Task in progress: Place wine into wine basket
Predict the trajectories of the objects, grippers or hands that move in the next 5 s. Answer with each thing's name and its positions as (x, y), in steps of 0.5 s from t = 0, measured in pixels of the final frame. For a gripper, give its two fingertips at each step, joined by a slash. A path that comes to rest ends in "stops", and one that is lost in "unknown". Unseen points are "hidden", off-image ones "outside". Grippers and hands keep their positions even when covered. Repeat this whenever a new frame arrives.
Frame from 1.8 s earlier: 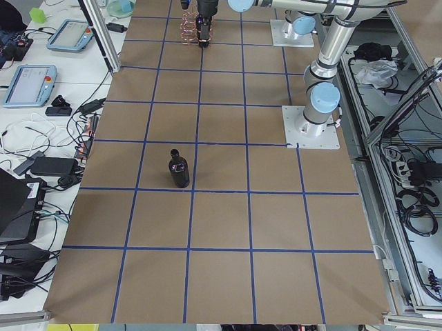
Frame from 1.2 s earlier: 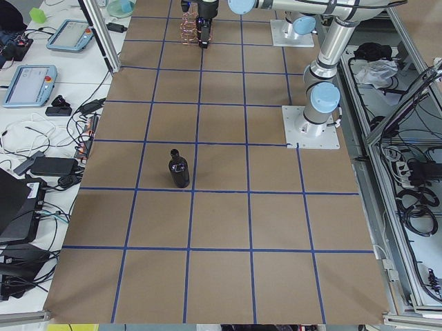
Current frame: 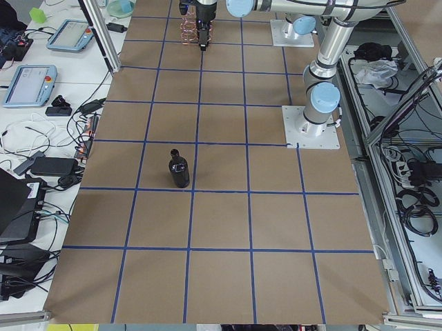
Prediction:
dark wine bottle: (179, 170) (179, 170) (179, 170) (179, 170) (179, 170) (179, 170) (179, 170) (179, 170) (182, 145) (185, 114) (189, 85)
left gripper: (203, 51)/(203, 47) (193, 83)/(193, 78) (183, 115)/(184, 109) (176, 144)/(176, 137) (173, 156)/(174, 149) (173, 162)/(174, 155) (173, 166)/(173, 159) (174, 164)/(174, 160) (178, 137)/(178, 133) (183, 103)/(183, 99) (189, 71)/(189, 67)

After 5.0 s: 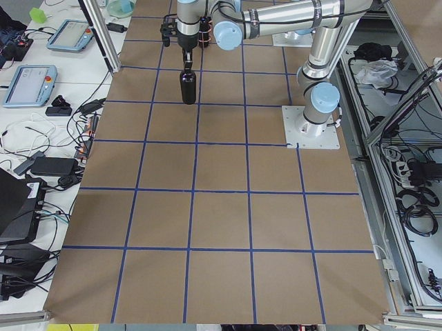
dark wine bottle: (188, 85) (203, 83) (217, 81) (226, 81) (229, 82) (231, 83) stops
left gripper: (188, 71)/(188, 68) (202, 69)/(202, 65) (216, 66)/(216, 63) (223, 65)/(223, 62) (224, 66)/(224, 62) (224, 67)/(224, 62) (216, 61)/(216, 56) (206, 83)/(206, 78) (196, 105)/(196, 100) (194, 111)/(195, 105) (193, 117)/(193, 111)

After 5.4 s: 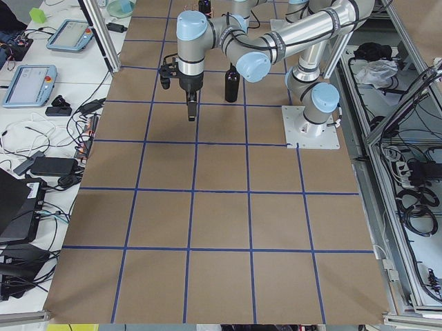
left gripper: (191, 121)/(192, 115) (191, 121)/(192, 115) (191, 121)/(192, 116) (191, 121)/(192, 116) (191, 119)/(192, 113) (191, 102)/(192, 96) (191, 84)/(192, 79) (198, 68)/(198, 63) (200, 65)/(200, 60) stops

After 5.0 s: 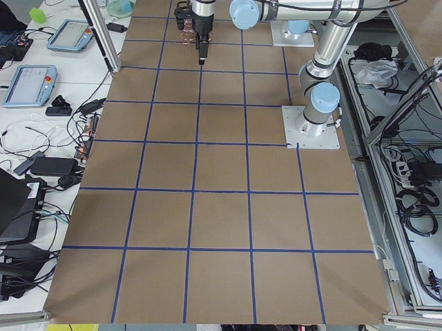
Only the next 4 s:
left gripper: (202, 65)/(202, 60) (202, 67)/(202, 62) (202, 68)/(202, 63) (205, 67)/(205, 62) (209, 66)/(209, 61) (212, 64)/(212, 59) (213, 61)/(213, 56) stops

